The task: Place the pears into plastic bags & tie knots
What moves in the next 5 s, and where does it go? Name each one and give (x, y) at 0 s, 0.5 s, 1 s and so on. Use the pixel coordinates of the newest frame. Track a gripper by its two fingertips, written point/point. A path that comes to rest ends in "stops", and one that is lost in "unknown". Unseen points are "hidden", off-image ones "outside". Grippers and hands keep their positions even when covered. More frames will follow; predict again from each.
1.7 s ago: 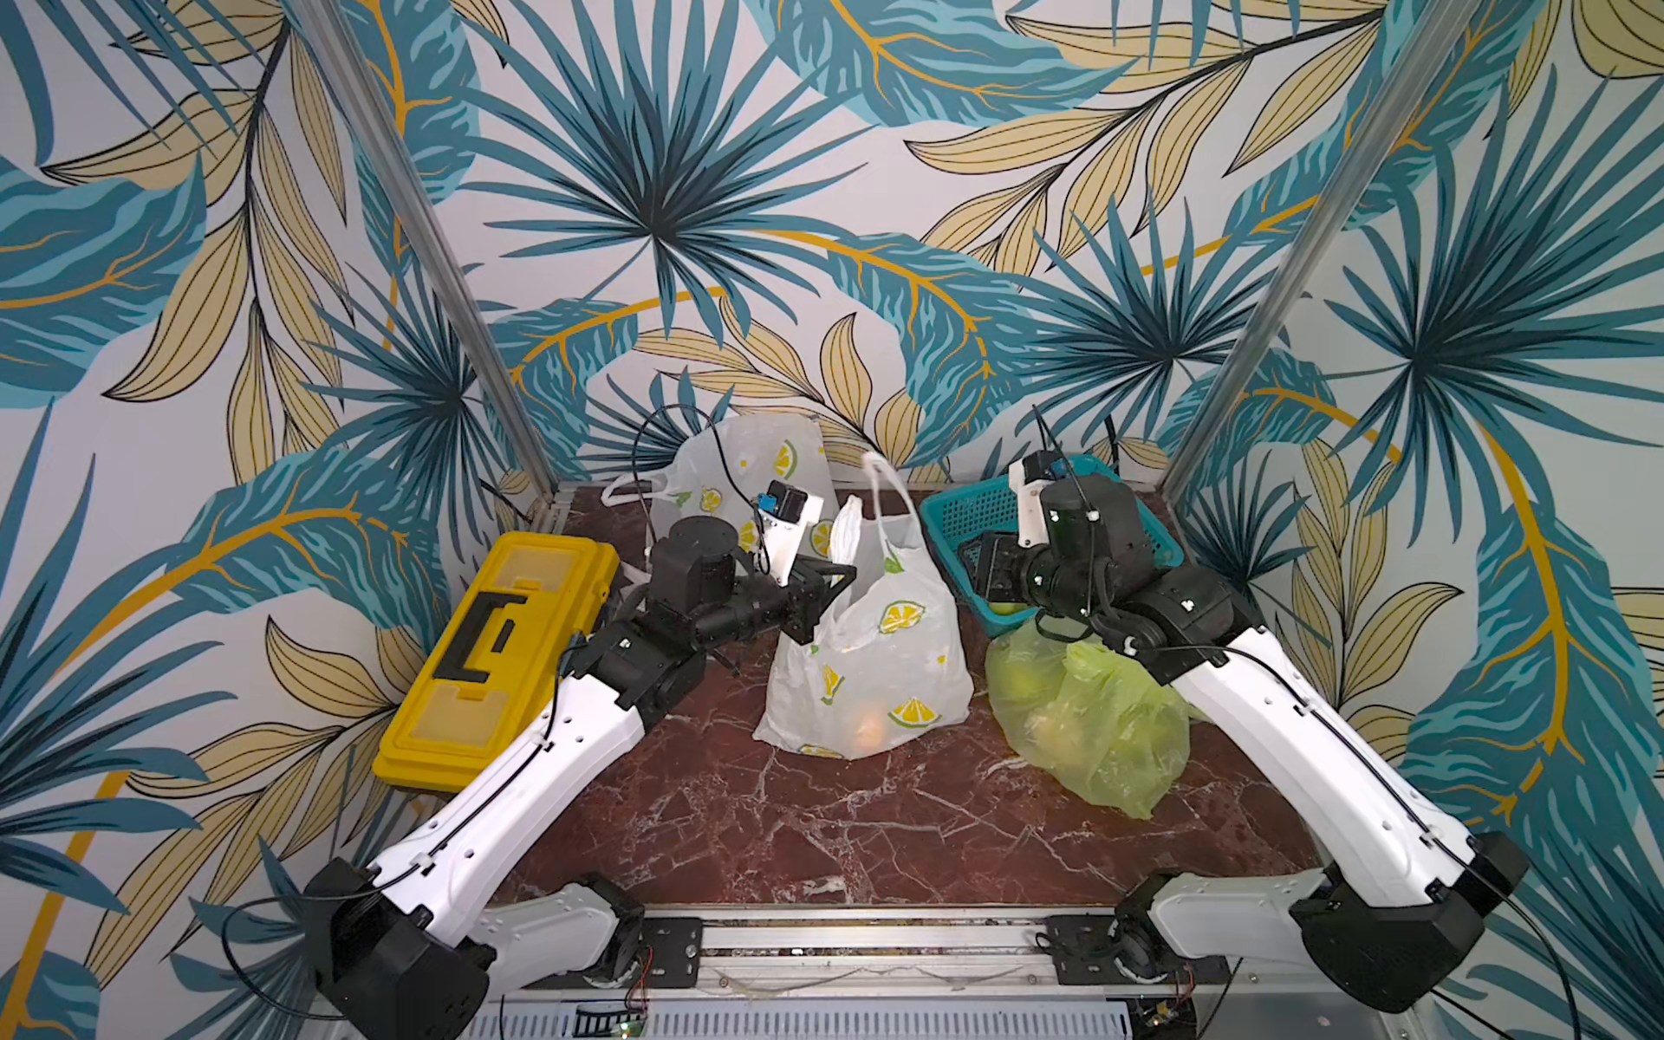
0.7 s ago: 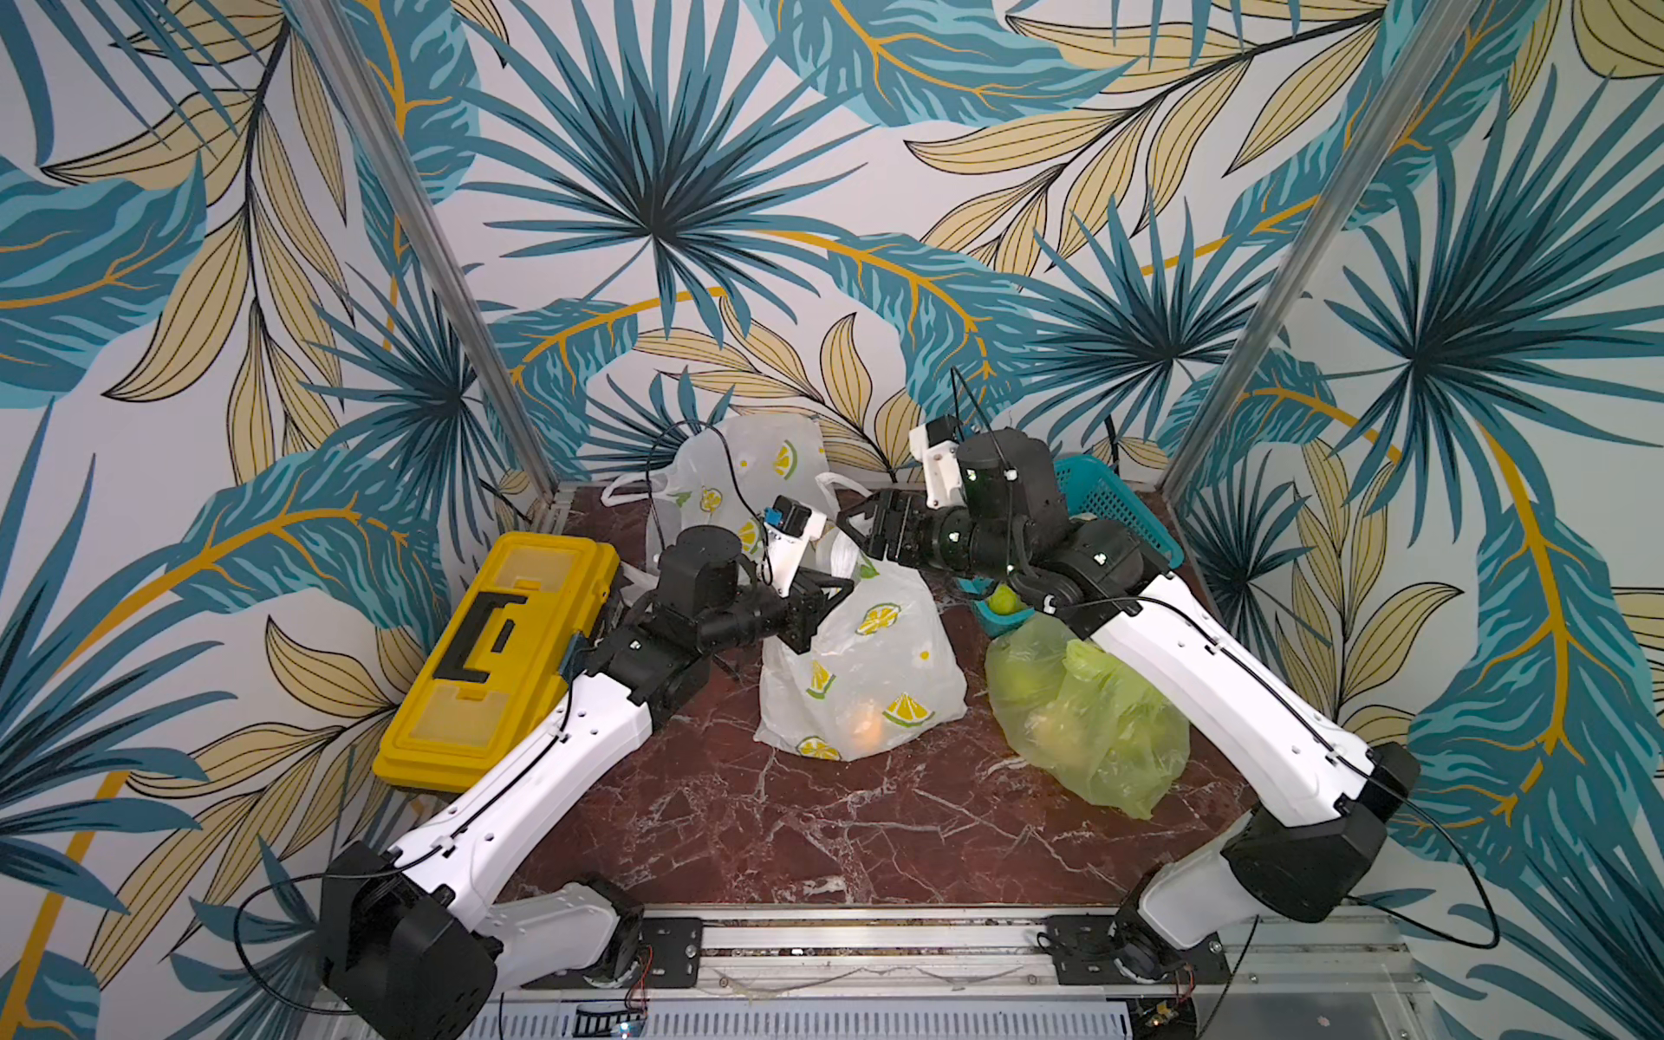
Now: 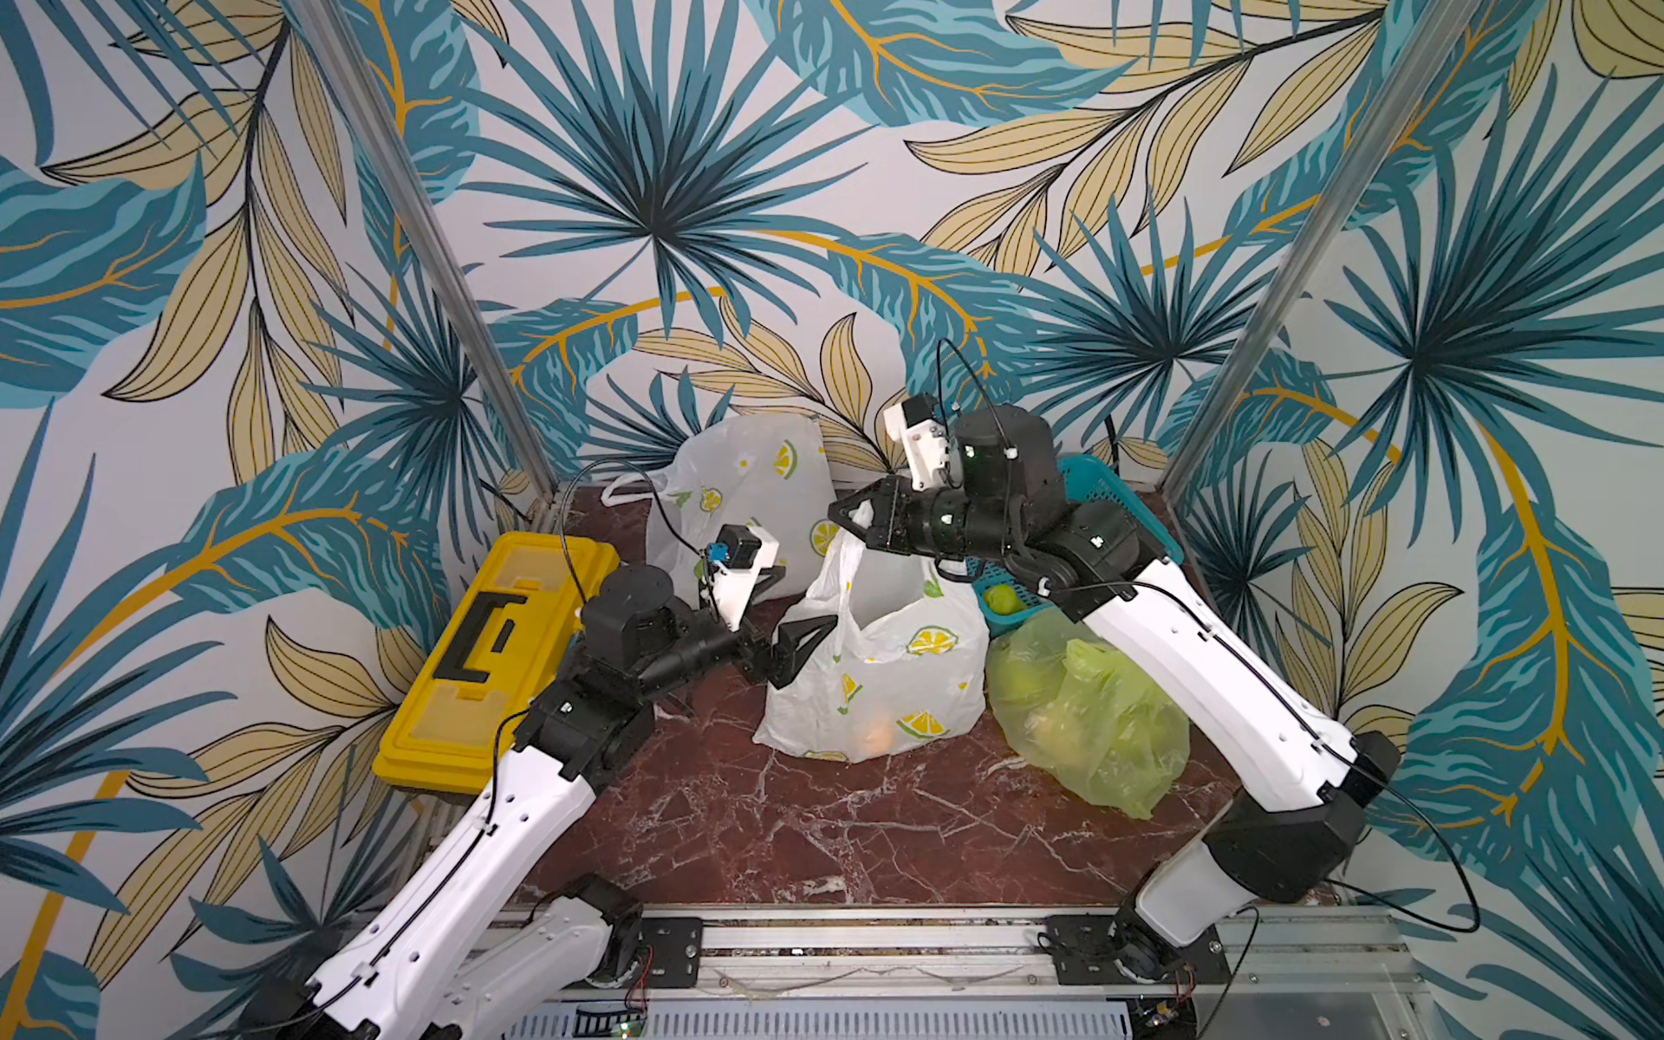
filled white lemon-print plastic bag: (876, 655) (876, 663) (876, 666) (873, 659) (872, 656) (873, 657) (872, 666) (872, 686) stops
robot's left gripper: (784, 571)/(833, 618) (827, 556)/(865, 617) (854, 577)/(861, 594) (852, 574)/(852, 575) (850, 573)/(851, 574) (852, 576)/(853, 577) (818, 557)/(819, 558) (868, 614)/(869, 614) (870, 615)/(874, 630) (875, 609)/(877, 614) (873, 606)/(873, 606)
robot's right gripper: (830, 511)/(834, 512) (824, 536)/(829, 537) (809, 531)/(815, 533) (913, 510)/(941, 518) (928, 585)/(978, 569) (881, 561)/(928, 532) (905, 543)/(906, 542) (894, 600)/(894, 600) (874, 624)/(874, 623) (871, 623)/(872, 621) (884, 601)/(911, 578)

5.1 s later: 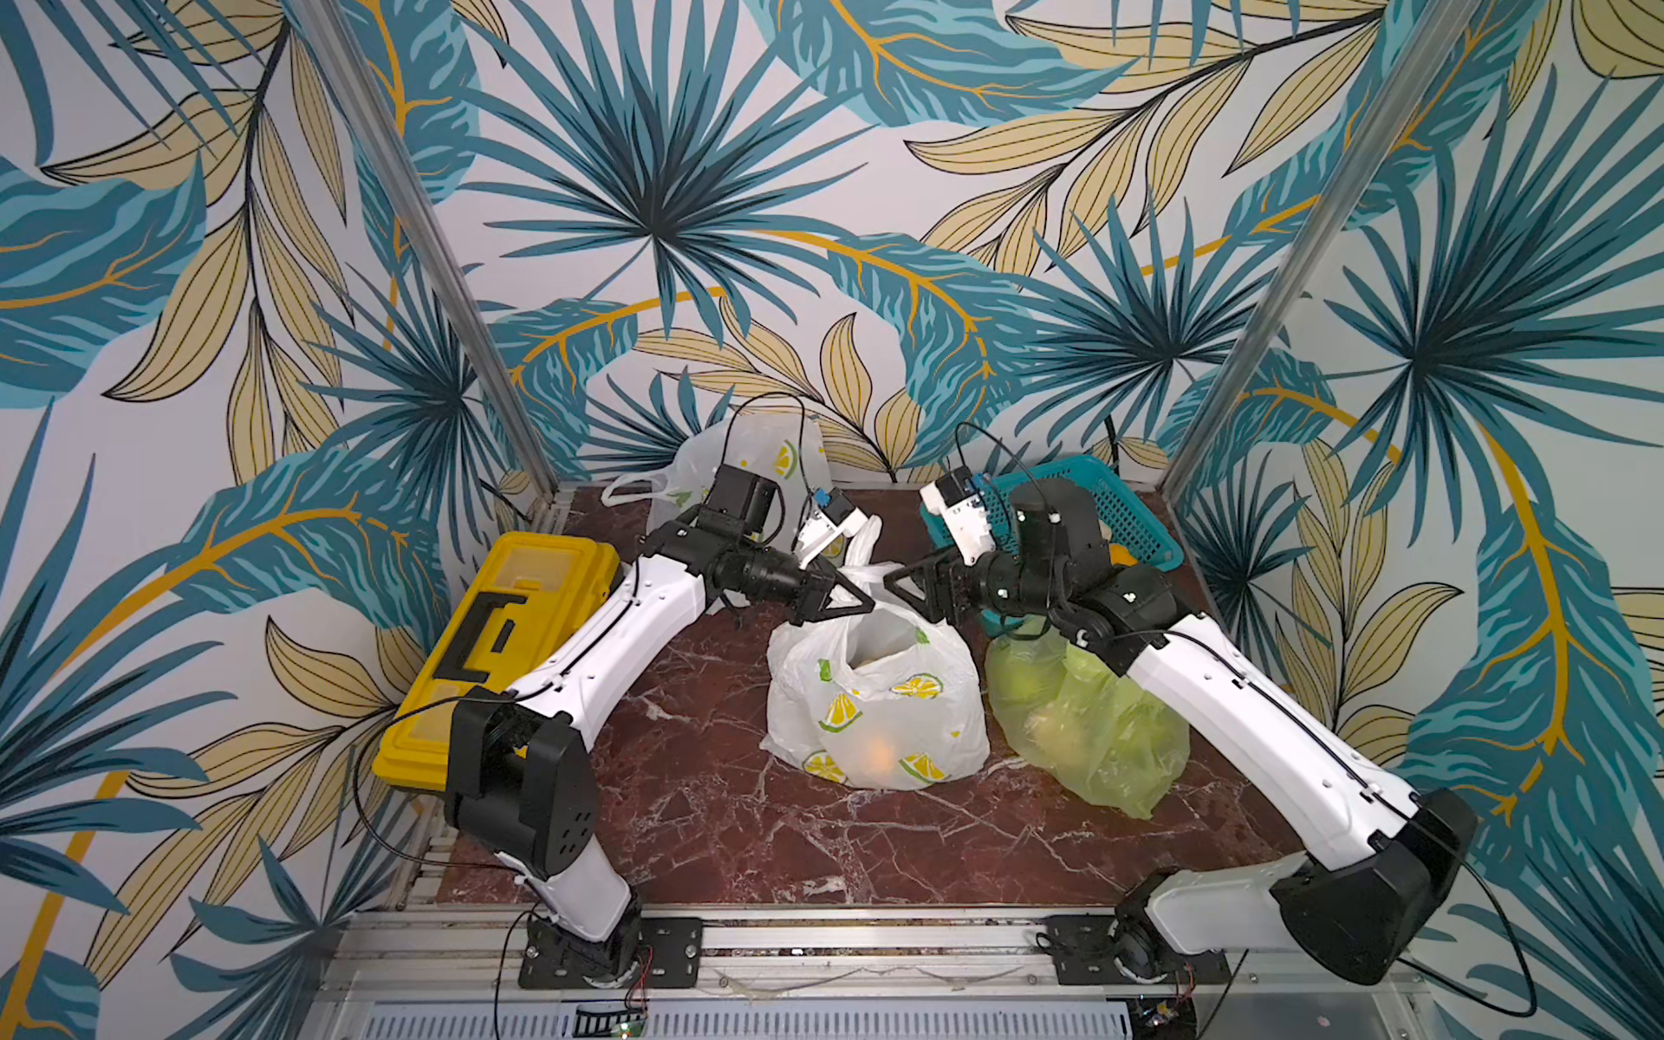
robot's right gripper: (886, 580)/(914, 565) (911, 591)/(943, 572) (889, 610)/(911, 588) (893, 603)/(893, 602) (882, 619)/(882, 619) (884, 618)/(884, 617) (907, 541)/(929, 535) (870, 519)/(889, 530) (886, 534)/(886, 534) (907, 533)/(907, 533) (877, 625)/(878, 624)

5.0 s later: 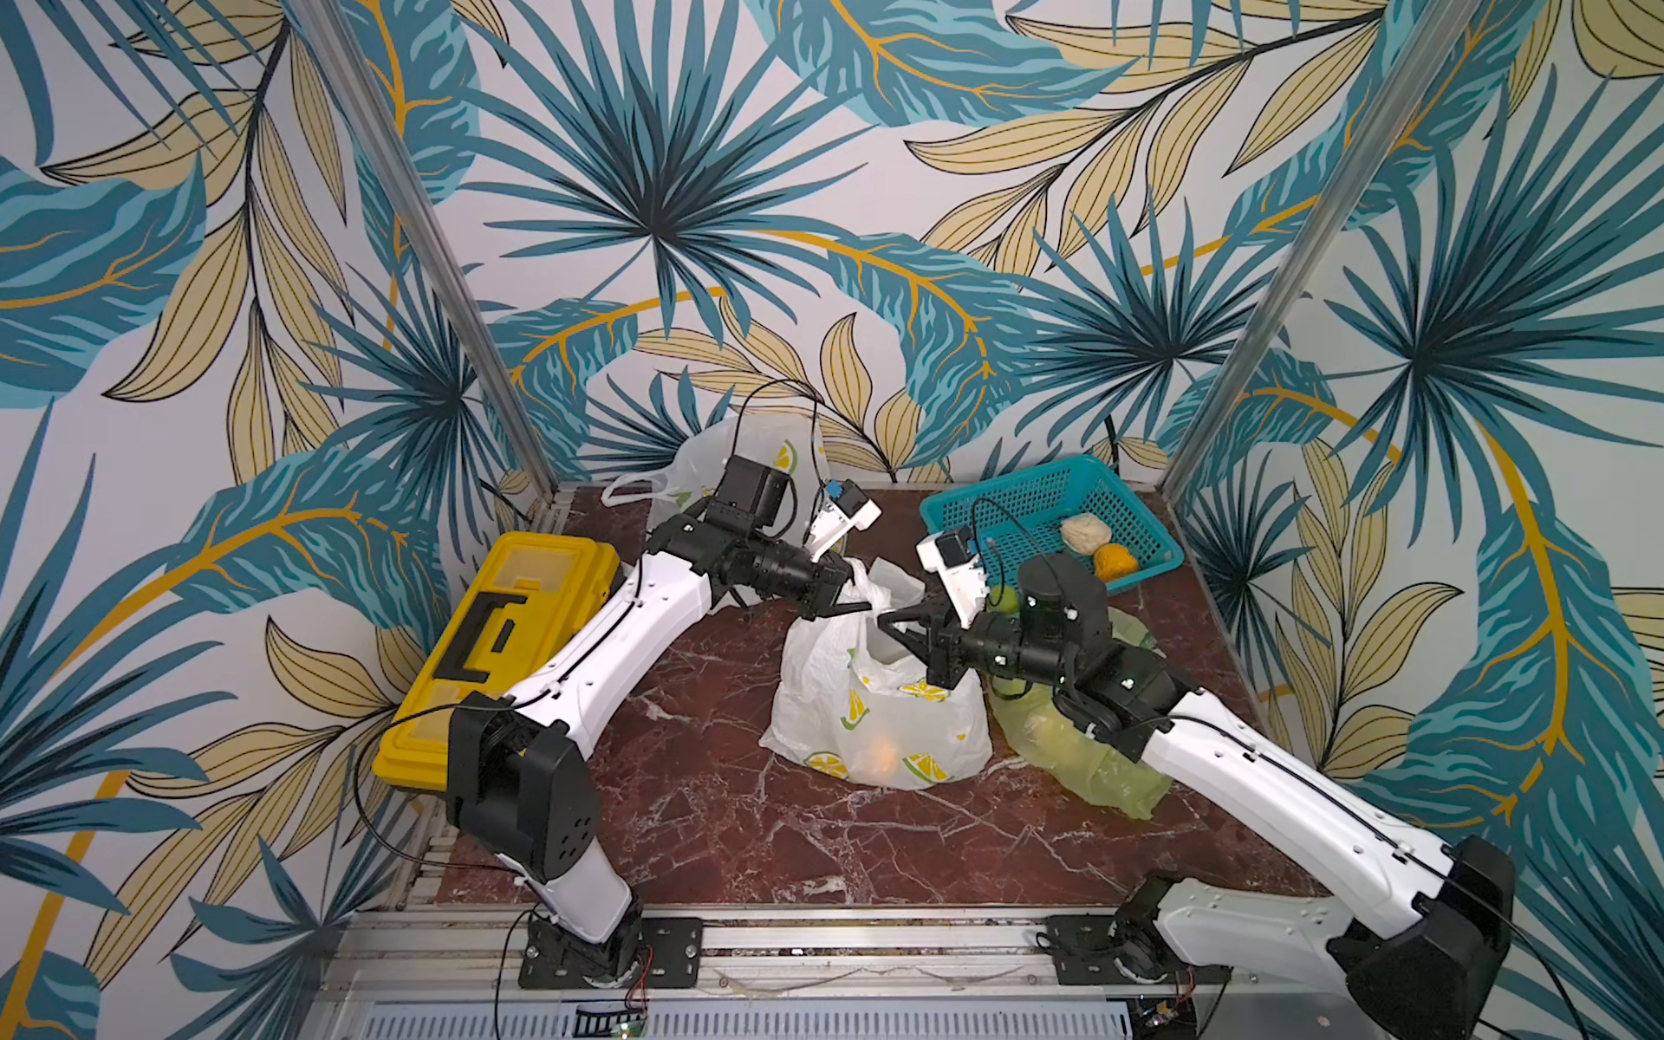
robot's left gripper: (881, 597)/(882, 598) (857, 615)/(861, 617) (844, 613)/(855, 623) (853, 620)/(868, 640) (868, 614)/(878, 625) (865, 629)/(866, 630) (869, 607)/(870, 608) (874, 614)/(875, 615) (854, 617)/(864, 632) (859, 632)/(868, 649) (807, 567)/(823, 584)
robot's right gripper: (877, 625)/(878, 624) (841, 643)/(842, 642) (849, 655)/(849, 654) (848, 658)/(848, 657) (846, 664)/(847, 664) (852, 666)/(853, 664) (875, 646)/(894, 610) (860, 632)/(873, 607) (860, 599)/(861, 599) (857, 571)/(857, 570) (860, 567)/(861, 566)

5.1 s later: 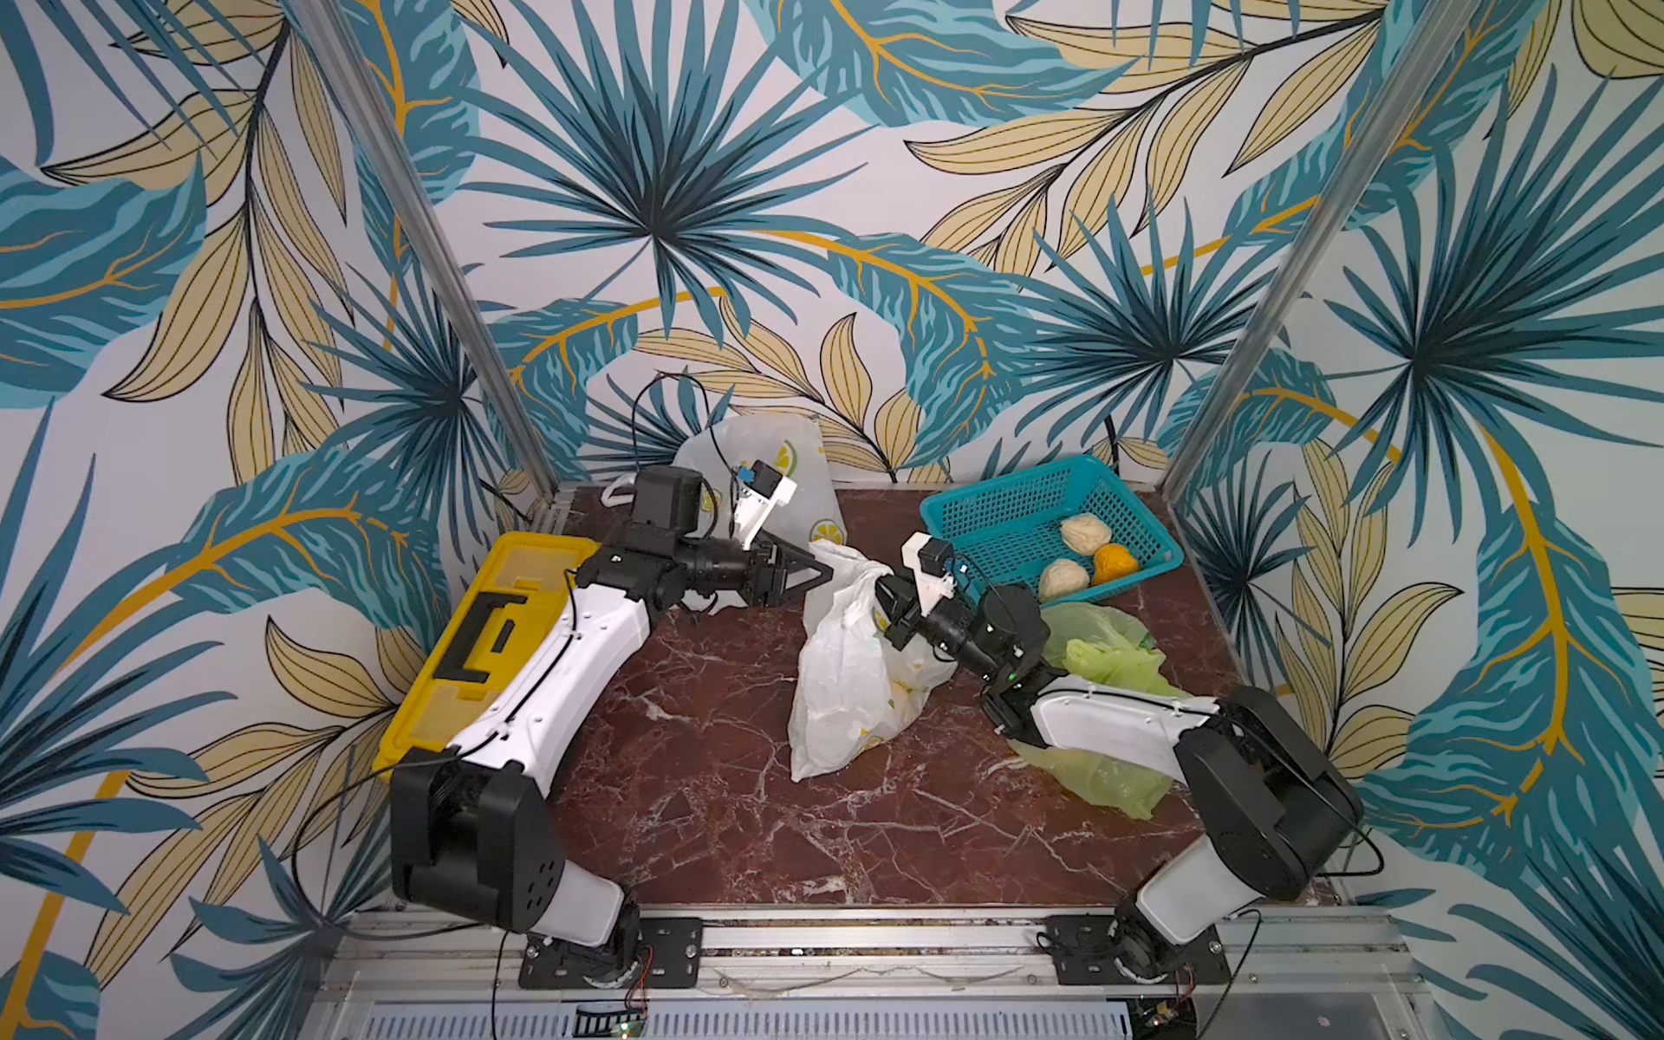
robot's left gripper: (816, 560)/(833, 574) (864, 617)/(877, 628) (800, 592)/(816, 605) (832, 547)/(849, 564) (867, 599)/(879, 616) (787, 576)/(805, 590) (817, 555)/(829, 566) (825, 562)/(830, 567) (827, 561)/(827, 562) (810, 541)/(811, 541) (820, 537)/(820, 537)
robot's right gripper: (860, 566)/(862, 563) (848, 556)/(860, 544) (851, 558)/(855, 553) (852, 558)/(858, 551) (848, 555)/(855, 547) (842, 560)/(843, 557) (839, 564)/(840, 562) (836, 565)/(836, 564) (837, 570)/(842, 560) (903, 583)/(920, 581) (883, 593)/(915, 597)

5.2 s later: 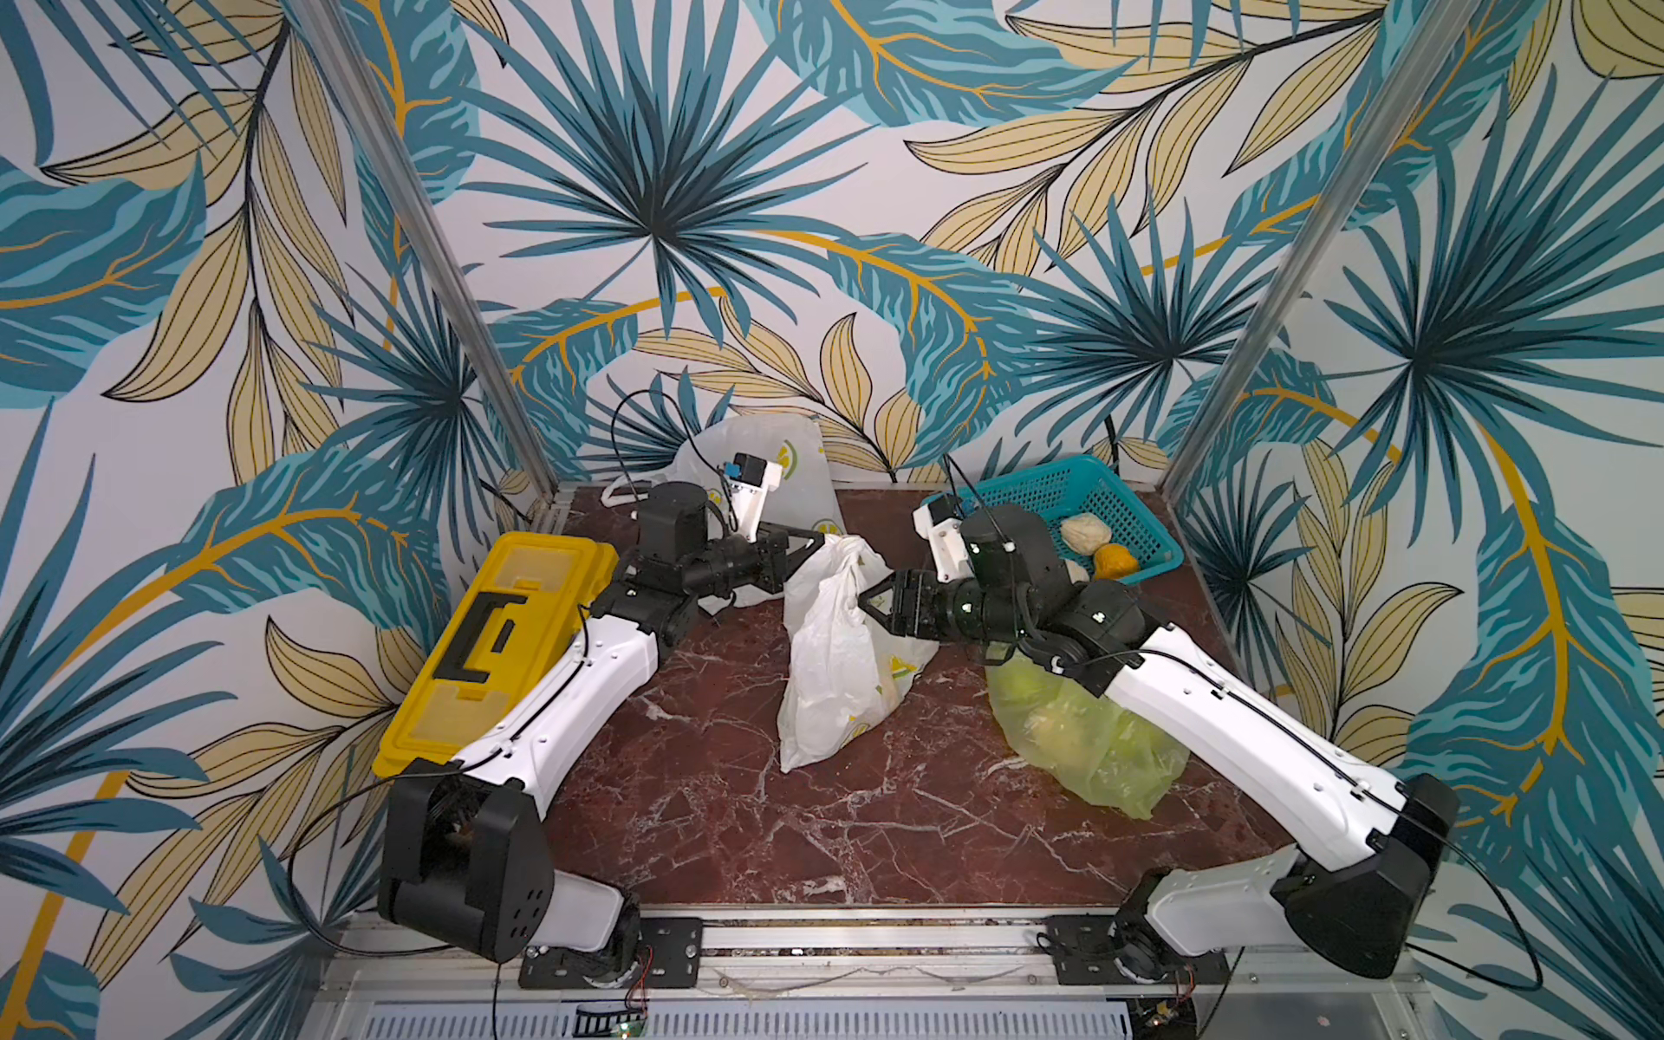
robot's left gripper: (822, 538)/(823, 538) (826, 540)/(827, 540) (801, 547)/(802, 548) (831, 550)/(832, 551) (844, 541)/(845, 542) (815, 545)/(835, 556) (819, 558)/(820, 559) (829, 556)/(830, 557) (840, 563)/(841, 563) (837, 569)/(838, 569) (835, 582)/(836, 582)
robot's right gripper: (860, 601)/(893, 606) (859, 614)/(867, 615) (930, 644)/(931, 644) (899, 602)/(941, 593) (848, 605)/(858, 600) (840, 606)/(843, 605) (832, 610)/(845, 603) (902, 635)/(923, 633) (862, 625)/(888, 623) (897, 619)/(918, 618) (853, 654)/(889, 647)

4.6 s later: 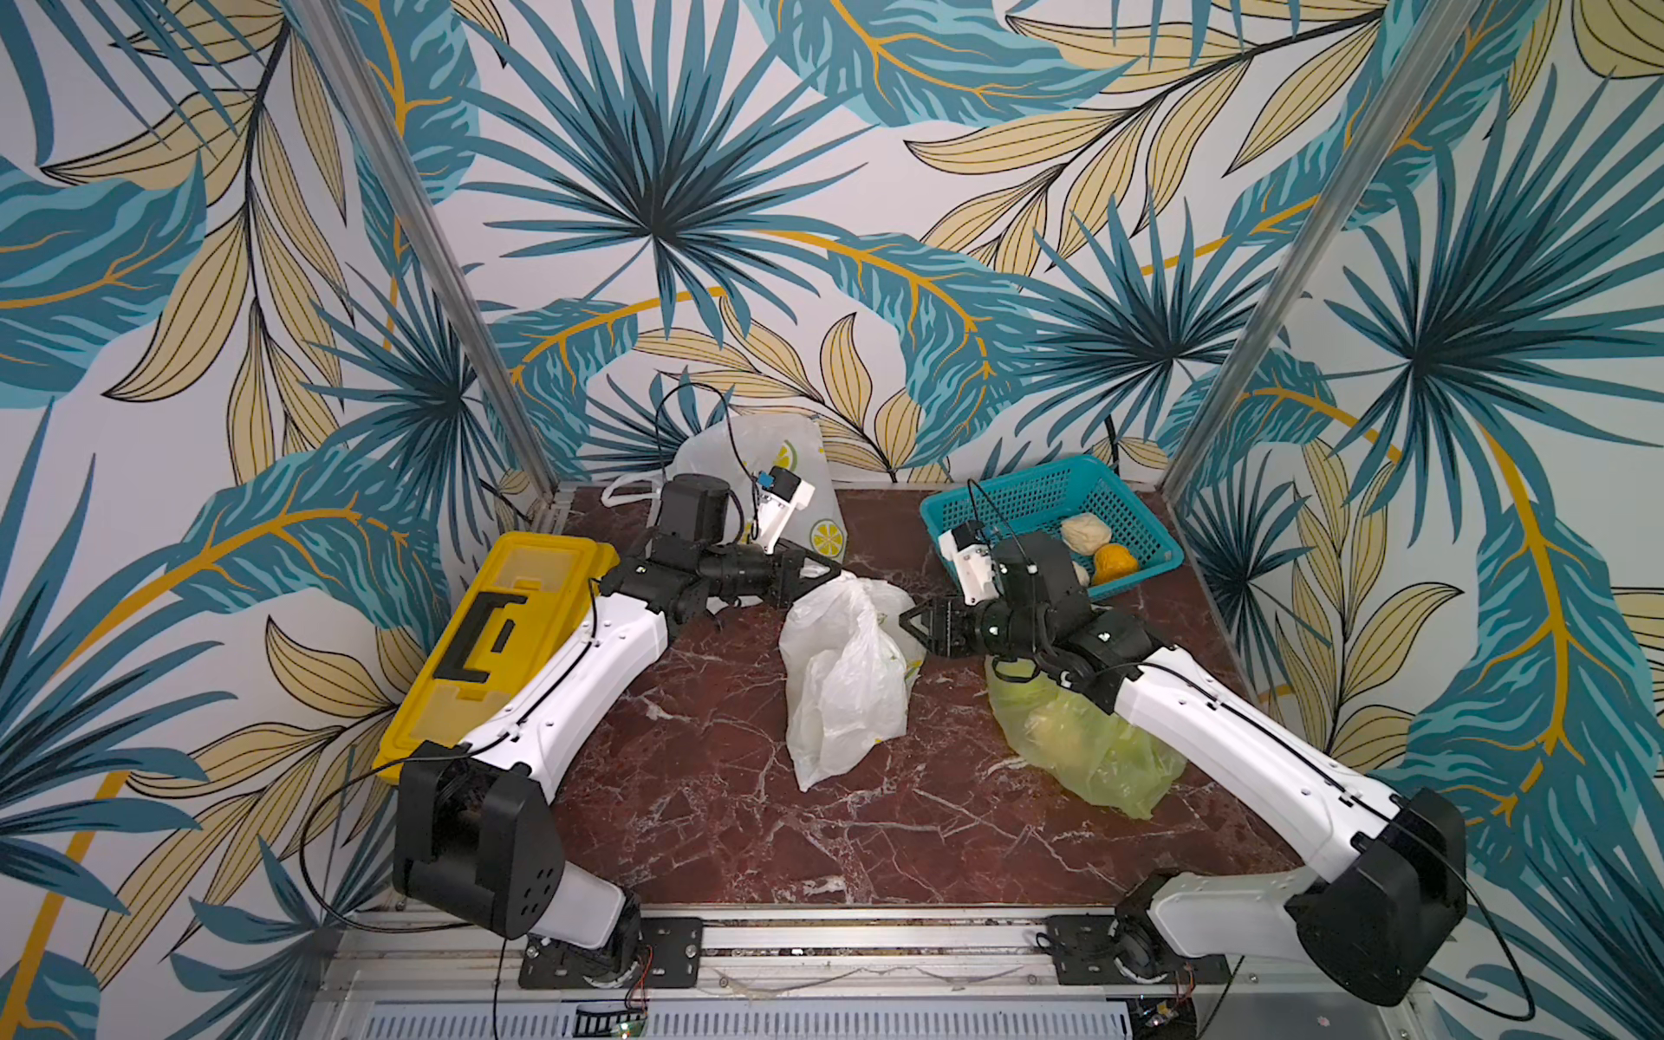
filled white lemon-print plastic bag: (850, 676) (844, 681) (841, 683) (842, 681) (842, 681) (845, 676) (854, 685) (856, 687) (858, 696) (959, 713) (1024, 721)
filled yellow-green plastic bag: (1087, 710) (1087, 710) (1087, 710) (1087, 710) (1087, 710) (1087, 710) (1087, 710) (1087, 710) (1087, 710) (1119, 714) (1176, 738)
robot's left gripper: (837, 568)/(838, 568) (834, 585)/(835, 585) (827, 583)/(828, 583) (823, 581)/(824, 581) (825, 581)/(826, 581) (783, 571)/(784, 571) (783, 600)/(784, 600) (778, 603)/(786, 603) (755, 583)/(777, 585) (734, 562)/(761, 565) (758, 566)/(787, 571)
robot's right gripper: (900, 621)/(920, 620) (842, 642)/(879, 636) (835, 633)/(849, 631) (875, 637)/(880, 637) (850, 656)/(880, 652) (898, 658)/(899, 658) (940, 674)/(941, 674) (940, 659)/(969, 658) (848, 655)/(885, 645) (994, 681)/(994, 681) (1071, 667)/(1107, 669)

